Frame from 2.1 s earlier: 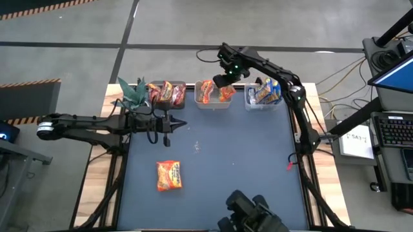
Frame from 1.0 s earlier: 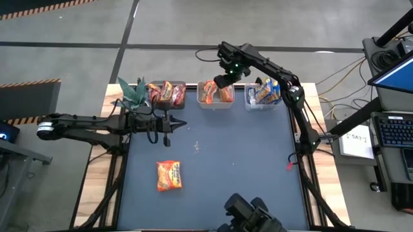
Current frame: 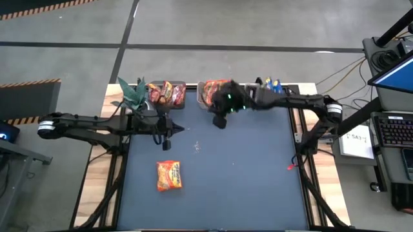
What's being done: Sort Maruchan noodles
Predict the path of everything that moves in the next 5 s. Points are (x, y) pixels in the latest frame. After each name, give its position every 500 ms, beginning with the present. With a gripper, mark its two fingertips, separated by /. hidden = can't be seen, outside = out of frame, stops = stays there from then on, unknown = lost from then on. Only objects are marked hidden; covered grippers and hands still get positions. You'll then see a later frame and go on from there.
orange Maruchan noodle packet: (169, 175) (172, 171) (175, 166) (178, 162) (180, 160) stops
robot's left gripper: (184, 129)/(184, 129) (175, 155)/(175, 155) (163, 177)/(163, 177) (173, 162)/(173, 162) (170, 168)/(170, 168) (167, 167)/(167, 167) (167, 167)/(167, 167) (169, 166)/(169, 166) (171, 164)/(171, 164) (175, 166)/(175, 166) (175, 166)/(175, 166)
robot's right gripper: (209, 109)/(209, 108) (207, 121)/(208, 119) (209, 125)/(209, 123) (209, 125)/(209, 123) (208, 135)/(208, 134) (201, 139)/(202, 135) (196, 145)/(200, 139) (187, 155)/(190, 148) (185, 157)/(188, 152) stops

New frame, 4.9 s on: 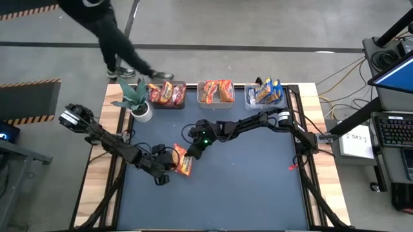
robot's left gripper: (175, 166)/(175, 166) (175, 166)/(175, 166) (173, 163)/(174, 167) (174, 156)/(174, 163) (174, 155)/(174, 161) (174, 163)/(174, 164) stops
robot's right gripper: (185, 156)/(186, 153) (186, 154)/(186, 154) (186, 153)/(186, 153) (194, 144)/(194, 144) (202, 140)/(202, 140) (198, 149)/(200, 146) (190, 156)/(194, 151) (185, 160)/(189, 155) (184, 160)/(187, 154) stops

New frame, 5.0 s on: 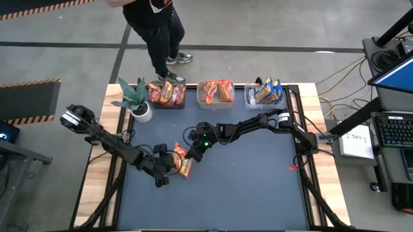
orange Maruchan noodle packet: (181, 160) (181, 160) (179, 159) (188, 151) (196, 144) (203, 137) stops
robot's left gripper: (175, 166)/(175, 166) (172, 162)/(172, 167) (171, 159)/(171, 167) (171, 151)/(171, 159) (171, 135)/(173, 143) (173, 136)/(175, 143) (191, 143)/(191, 145) (196, 143)/(196, 143) (197, 139)/(197, 139) (195, 144)/(195, 144) (195, 143)/(195, 143)
robot's right gripper: (185, 157)/(186, 156) (185, 157)/(186, 156) (185, 157)/(185, 155) (185, 155)/(185, 155) (190, 142)/(190, 142) (218, 133)/(218, 133) (221, 133)/(221, 133) (216, 134)/(218, 132) (210, 134)/(215, 129) stops

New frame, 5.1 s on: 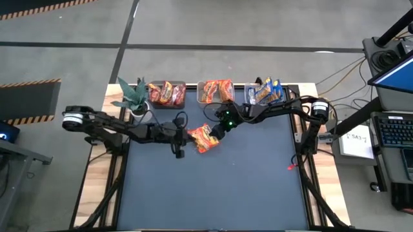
orange Maruchan noodle packet: (203, 138) (204, 138) (205, 138) (205, 138) (207, 139) (208, 139) (207, 140) (207, 140) (214, 120) (220, 101) (215, 90)
robot's left gripper: (196, 140)/(196, 140) (194, 142)/(194, 142) (193, 141)/(193, 141) (196, 137)/(196, 137) (197, 139)/(197, 139) (198, 139)/(198, 139) (199, 139)/(199, 139) (198, 138)/(198, 138) (191, 133)/(191, 133) (184, 121)/(184, 121) (181, 114)/(181, 114)
robot's right gripper: (209, 134)/(214, 129) (209, 134)/(214, 129) (210, 133)/(214, 129) (209, 134)/(213, 129) (210, 135)/(215, 131) (206, 137)/(210, 134) (205, 138)/(207, 135) (205, 137)/(206, 136) (204, 133)/(205, 132) (214, 102)/(216, 100) (222, 85)/(225, 84)

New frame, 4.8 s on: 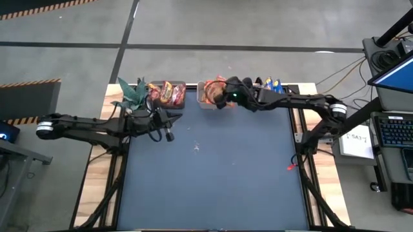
orange Maruchan noodle packet: (218, 91) (210, 88) (203, 90) stops
robot's left gripper: (182, 115)/(182, 115) (181, 112)/(181, 112) (180, 111)/(180, 111) (180, 111)/(180, 111) (181, 112)/(181, 112) (182, 113)/(182, 113) (182, 115)/(182, 115) (171, 126)/(171, 126) (164, 115)/(164, 115) (160, 117)/(160, 117) (159, 120)/(159, 120)
robot's right gripper: (223, 89)/(225, 87) (219, 82)/(222, 81) (213, 84)/(215, 82) (209, 88)/(216, 84) (213, 91)/(218, 87) (214, 96)/(214, 96) (213, 99)/(213, 99) (216, 118)/(216, 118) (232, 123)/(232, 123) (245, 128)/(245, 128) (258, 131)/(258, 131)

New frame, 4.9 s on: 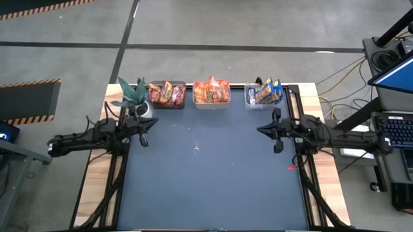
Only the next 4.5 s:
robot's right gripper: (256, 130)/(256, 130) (262, 135)/(262, 135) (261, 139)/(261, 139) stops

